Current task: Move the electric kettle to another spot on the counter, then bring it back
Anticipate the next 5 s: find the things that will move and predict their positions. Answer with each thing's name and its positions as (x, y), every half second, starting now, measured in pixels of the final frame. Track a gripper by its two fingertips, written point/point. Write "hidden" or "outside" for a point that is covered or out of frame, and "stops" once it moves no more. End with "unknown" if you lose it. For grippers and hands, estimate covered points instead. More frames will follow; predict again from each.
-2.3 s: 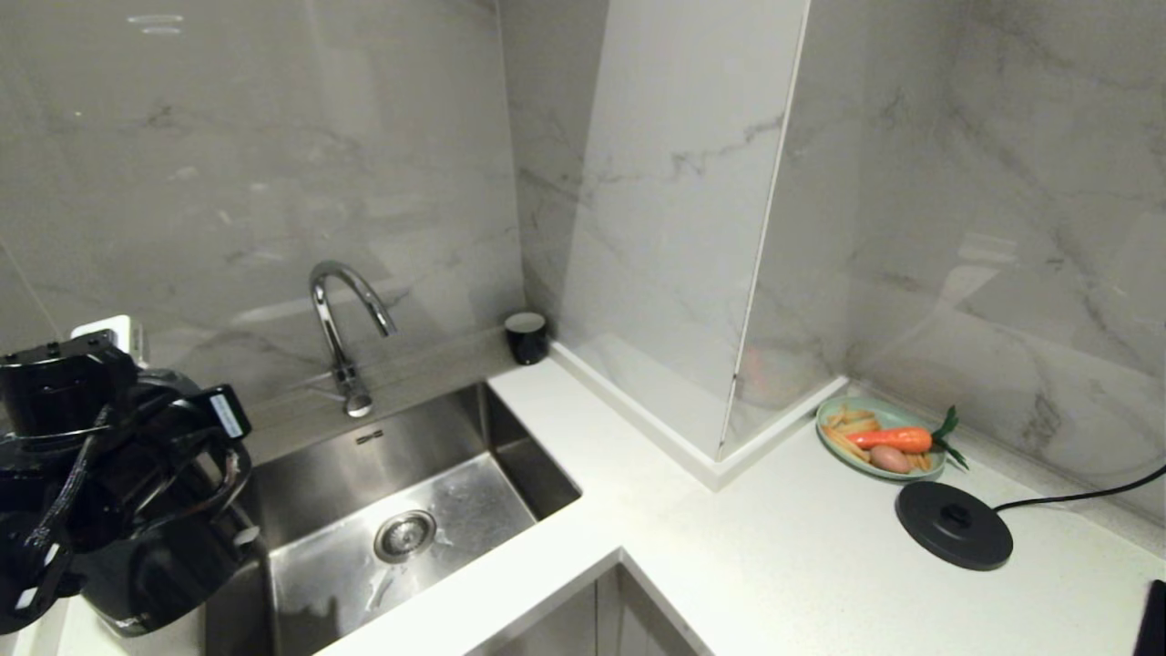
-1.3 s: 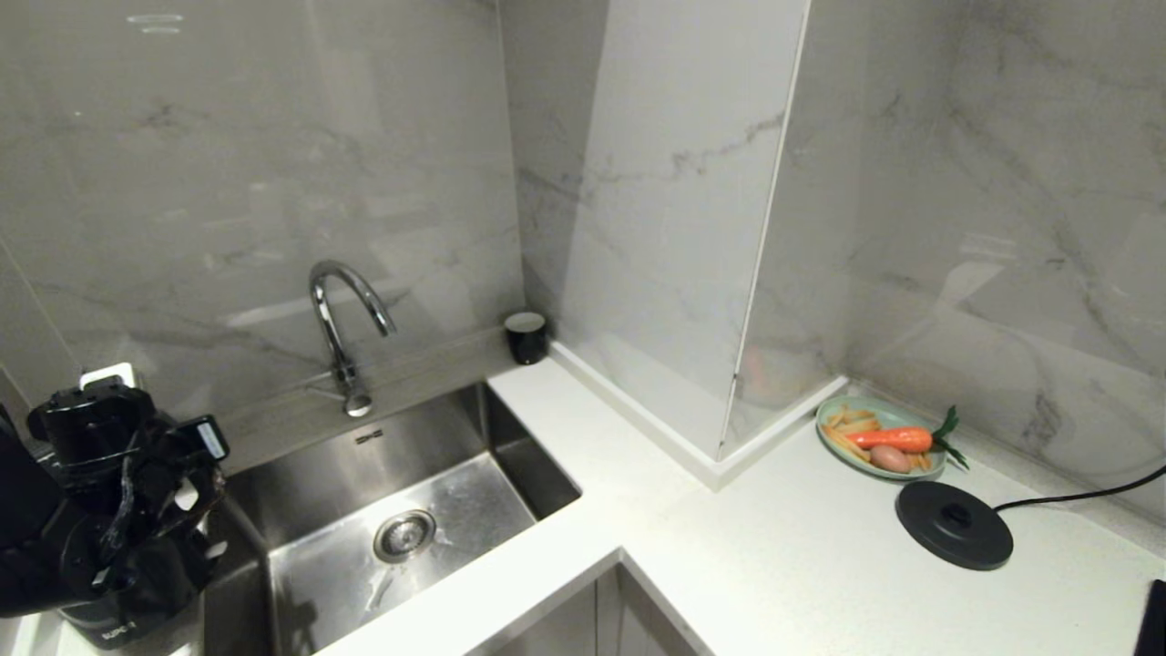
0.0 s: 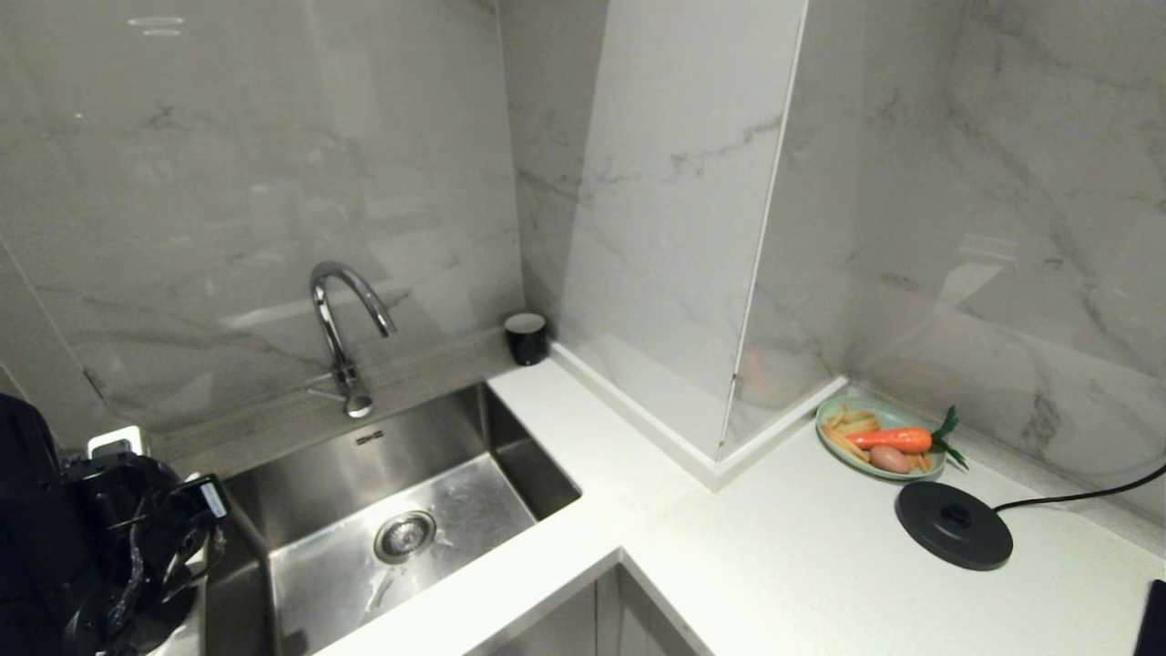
robot's left gripper: (170, 499)/(194, 490) (152, 505)/(220, 479) (160, 506)/(247, 476) (148, 534)/(246, 499) (140, 566)/(247, 530) (146, 516)/(257, 486) (144, 454)/(264, 437) (107, 411)/(240, 400) (88, 417)/(160, 417) outside outside

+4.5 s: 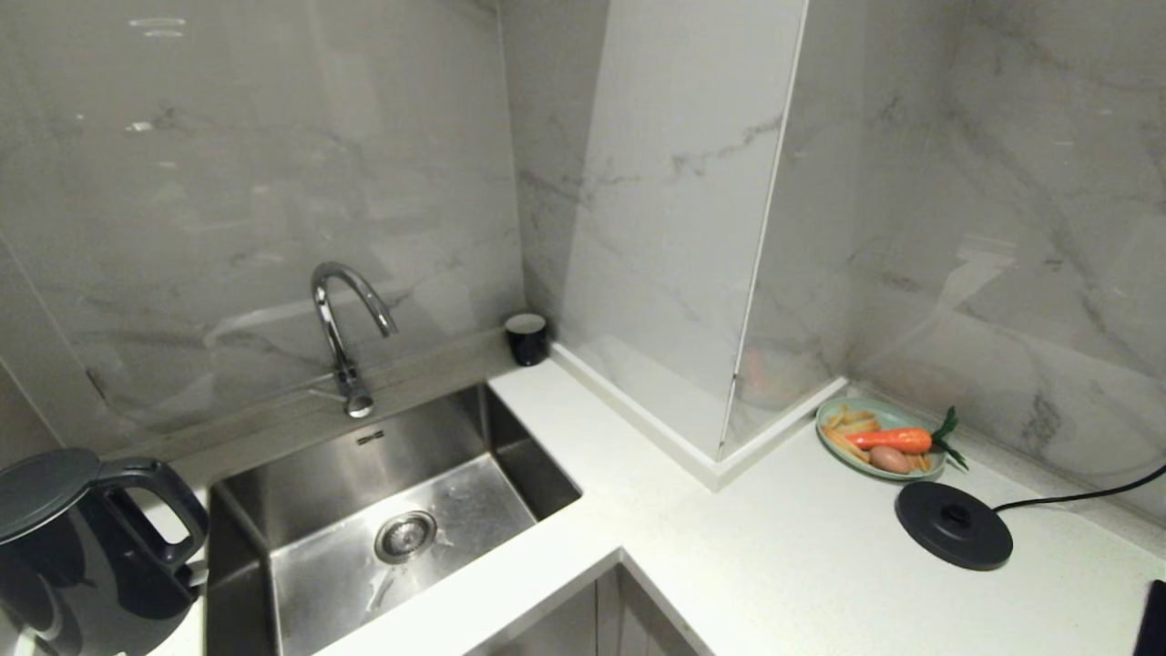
black electric kettle: (91, 554) (91, 554) (91, 554) (91, 554) (91, 554) (130, 534) (340, 456) (418, 433) (467, 425) (488, 424) (487, 420)

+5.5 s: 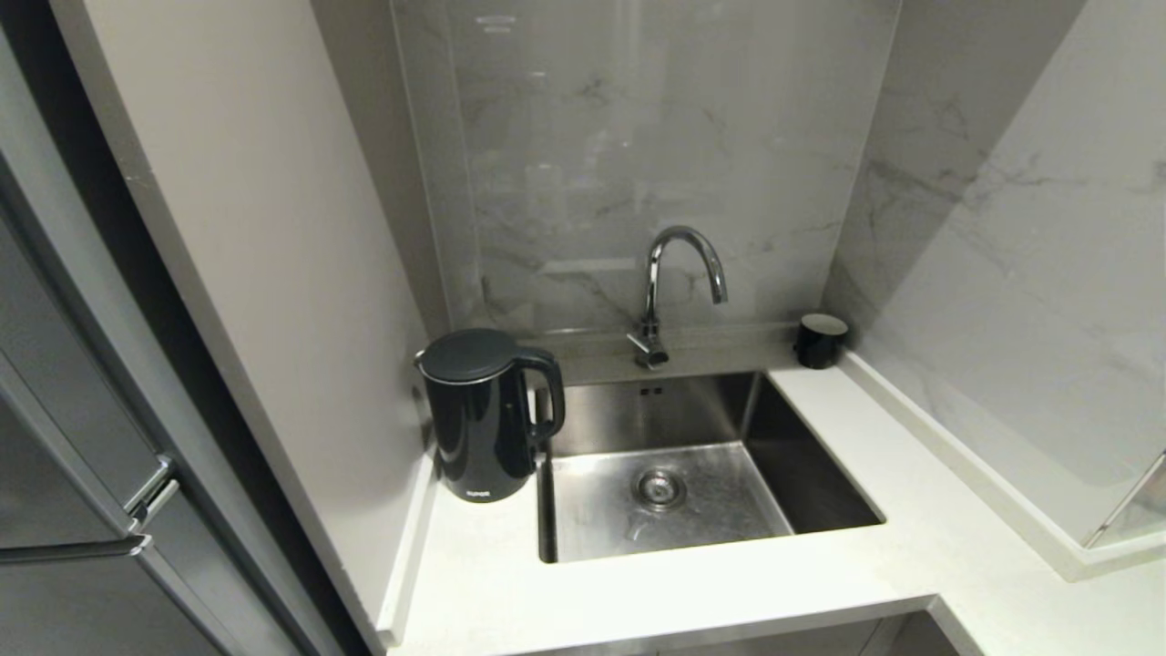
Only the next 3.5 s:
black electric kettle: (485, 414) (482, 398) (479, 382) (475, 360) (469, 323) (461, 278) (457, 257) (457, 255)

